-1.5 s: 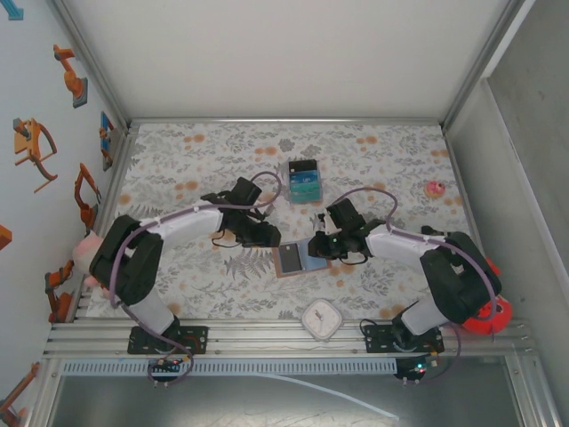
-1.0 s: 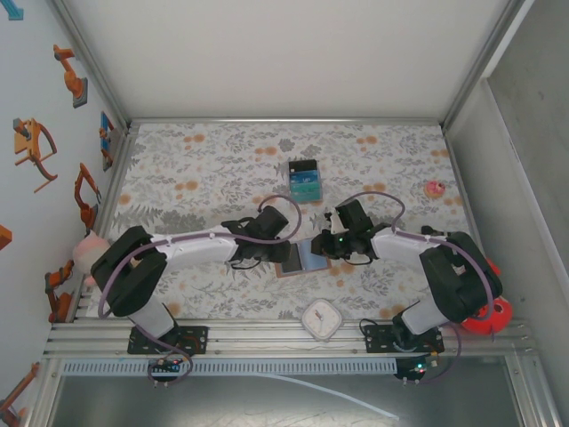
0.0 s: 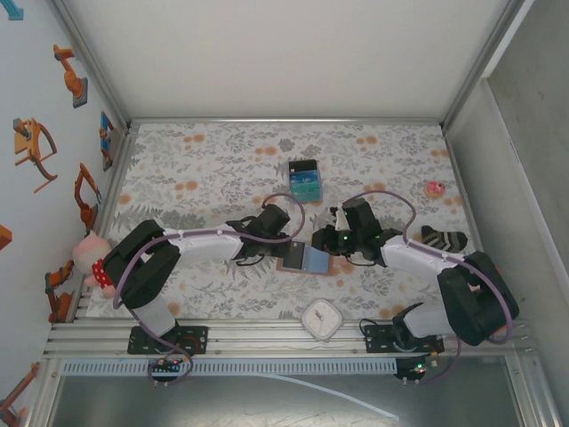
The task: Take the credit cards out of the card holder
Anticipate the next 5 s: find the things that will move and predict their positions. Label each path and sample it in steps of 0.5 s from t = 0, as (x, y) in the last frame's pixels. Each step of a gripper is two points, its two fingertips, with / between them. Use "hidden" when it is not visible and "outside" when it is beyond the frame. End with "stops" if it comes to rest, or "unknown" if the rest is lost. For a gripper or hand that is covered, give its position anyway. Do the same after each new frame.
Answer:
black credit card: (293, 254) (293, 254) (292, 254) (292, 254) (292, 252) (291, 251) (293, 251) (300, 253) (309, 250) (315, 232) (314, 189)
robot's left gripper: (278, 243)/(286, 245) (281, 248)/(287, 249) (284, 249)/(288, 250) (285, 249)/(287, 249) (286, 249)/(287, 249) (286, 248)/(286, 248) (285, 247)/(285, 247) (287, 249)/(287, 249) (285, 248)/(285, 248) (272, 246)/(275, 247) (241, 228)/(267, 230)
robot's right gripper: (310, 243)/(314, 244) (304, 254)/(307, 256) (300, 255)/(303, 257) (300, 254)/(302, 256) (301, 253)/(302, 254) (298, 250)/(300, 251) (299, 250)/(299, 250) (307, 252)/(307, 252) (315, 249)/(315, 249) (320, 231)/(320, 231) (319, 188)/(319, 188)

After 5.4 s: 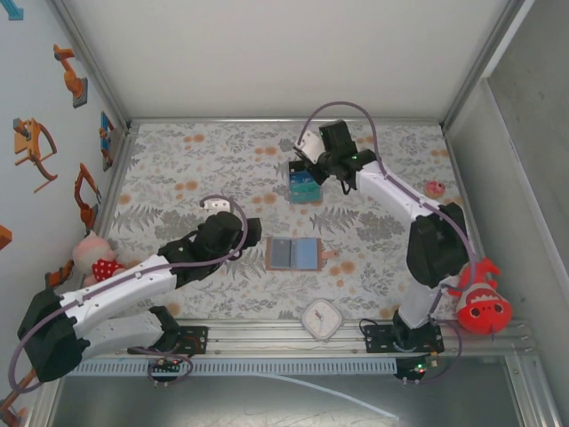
robot's left gripper: (221, 222)/(253, 222) (213, 220)/(245, 218) (213, 221)/(245, 219) (212, 222)/(244, 220) (211, 221)/(243, 219) (211, 221)/(243, 219) (207, 219)/(239, 216) (182, 222)/(214, 212) (159, 239)/(188, 224) stops
robot's right gripper: (310, 162)/(310, 162) (310, 160)/(310, 160) (308, 161)/(308, 161) (308, 166)/(308, 166) (309, 173)/(309, 173) (308, 176)/(310, 171) (311, 161)/(317, 154) (303, 211)/(317, 204) (279, 252)/(293, 245) (269, 257)/(283, 250) (270, 263)/(285, 256)

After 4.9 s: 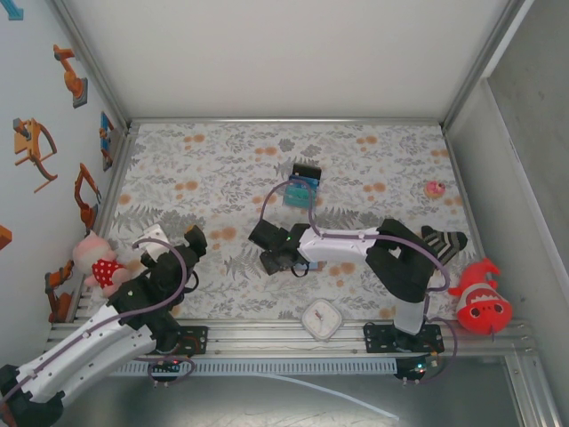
robot's left gripper: (159, 242)/(190, 228) (163, 236)/(194, 223) (188, 219)/(221, 213) (222, 222)/(255, 223) (252, 240)/(275, 245) (267, 246)/(282, 249) (271, 248)/(282, 250) (273, 248)/(283, 250) stops
robot's right gripper: (271, 264)/(285, 256) (278, 258)/(285, 255) (293, 252)/(300, 249) (316, 251)/(327, 249) (324, 237)/(333, 237) (307, 245)/(312, 245) (296, 248)/(299, 248) (299, 250)/(302, 251) (298, 252)/(301, 253) (297, 252)/(299, 252) (296, 249)/(297, 249)

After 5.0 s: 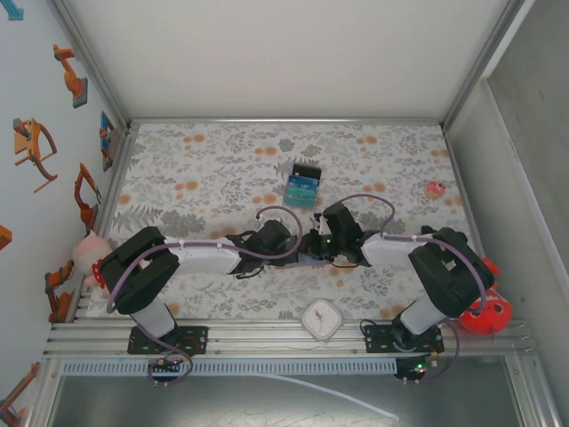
black credit card: (288, 250) (288, 250) (297, 249) (303, 249) (303, 249) (304, 249) (306, 248) (310, 242) (315, 236) (320, 199) (316, 182)
robot's left gripper: (276, 250)/(282, 251) (276, 250)/(281, 251) (275, 252)/(277, 253) (272, 248)/(278, 249) (298, 236)/(303, 238) (298, 244)/(298, 244) (297, 244)/(297, 244) (297, 244)/(297, 244) (285, 242)/(289, 243) (264, 233)/(285, 238) (258, 239)/(287, 246)
robot's right gripper: (296, 249)/(297, 249) (296, 249)/(296, 249) (306, 249)/(306, 249) (312, 249)/(312, 249) (312, 249)/(312, 249) (313, 250)/(313, 250) (314, 246)/(314, 246) (306, 247)/(309, 248) (315, 241)/(315, 241) (323, 196)/(323, 196) (315, 168)/(315, 168)

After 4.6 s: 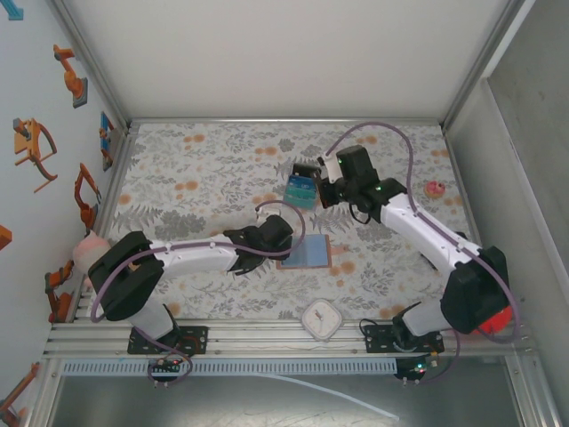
black credit card: (321, 189) (315, 180) (309, 171) (305, 168) (305, 171) stops
robot's left gripper: (260, 236)/(284, 241) (258, 241)/(286, 247) (257, 242)/(284, 248) (256, 243)/(283, 248) (255, 241)/(282, 246) (252, 238)/(280, 242) (248, 234)/(276, 238) (218, 229)/(250, 225) (189, 236)/(219, 225) (181, 243)/(211, 229) (178, 243)/(208, 229)
robot's right gripper: (321, 187)/(321, 187) (313, 165)/(313, 165) (310, 163)/(310, 163) (308, 168)/(308, 168) (309, 172)/(309, 172) (309, 176)/(310, 175) (310, 171)/(313, 167) (324, 182)/(331, 179) (299, 244)/(310, 239) (282, 261)/(294, 254) (276, 264)/(294, 255)

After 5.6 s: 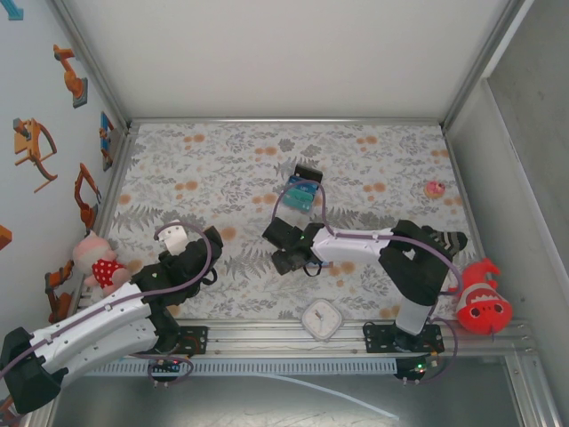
robot's left gripper: (177, 244)/(207, 230) (176, 242)/(207, 229) (177, 239)/(209, 226) (180, 235)/(212, 224) (188, 227)/(221, 218) (212, 216)/(246, 214) (254, 221)/(281, 226) (267, 236)/(290, 243) (265, 242)/(286, 248) (264, 244)/(283, 249) (263, 245)/(282, 249)
robot's right gripper: (282, 264)/(296, 256) (289, 260)/(299, 255) (284, 265)/(300, 256) (287, 264)/(298, 258) (293, 258)/(300, 255) (309, 252)/(319, 249) (326, 248)/(336, 247) (332, 239)/(339, 239) (315, 246)/(322, 247) (303, 248)/(309, 249) (300, 250)/(305, 251)

